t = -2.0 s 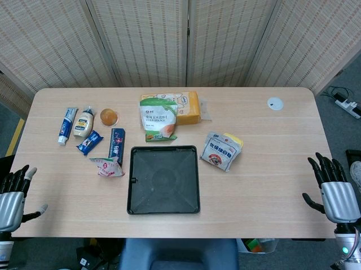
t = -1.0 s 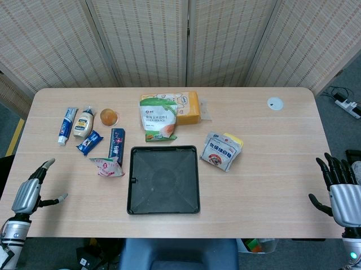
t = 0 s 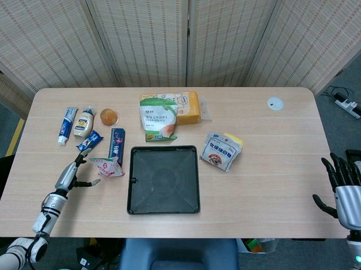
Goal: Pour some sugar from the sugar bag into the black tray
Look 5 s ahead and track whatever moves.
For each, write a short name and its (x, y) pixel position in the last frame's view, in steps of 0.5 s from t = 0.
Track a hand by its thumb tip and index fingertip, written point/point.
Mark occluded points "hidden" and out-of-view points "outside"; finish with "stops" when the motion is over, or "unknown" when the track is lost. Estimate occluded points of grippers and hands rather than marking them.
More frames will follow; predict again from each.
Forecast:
pink and white sugar bag: (108, 167) (108, 167) (111, 167) (112, 167) (111, 166) (111, 166) (110, 165) (107, 164) (118, 174) (121, 179) (121, 180)
left robot hand: (100, 180)/(91, 149) (107, 181)/(99, 150) (114, 180)/(105, 150) (115, 178)/(107, 156) (114, 176)/(106, 161) (115, 176)/(105, 167) (113, 175)/(102, 168) (106, 174)/(100, 160) (112, 182)/(115, 164) (114, 185)/(120, 169) (115, 184)/(122, 171)

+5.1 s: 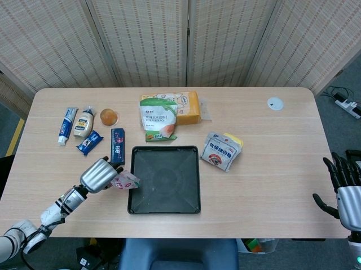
pink and white sugar bag: (121, 180) (122, 181) (122, 183) (123, 183) (128, 183) (125, 175) (114, 171) (114, 170) (117, 170) (119, 167) (118, 166)
left robot hand: (115, 183)/(122, 170) (116, 184)/(125, 172) (117, 186)/(126, 174) (118, 186)/(126, 174) (121, 187)/(130, 172) (120, 185)/(121, 164) (113, 182)/(109, 162) (111, 181)/(108, 161) (113, 180)/(114, 160) (112, 174)/(120, 152) (111, 172)/(118, 148)

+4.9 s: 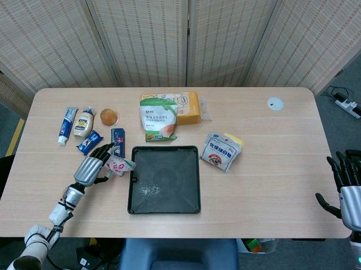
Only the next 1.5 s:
left robot hand: (111, 172)/(119, 147) (108, 174)/(113, 148) (105, 175)/(107, 148) (92, 171)/(91, 142)

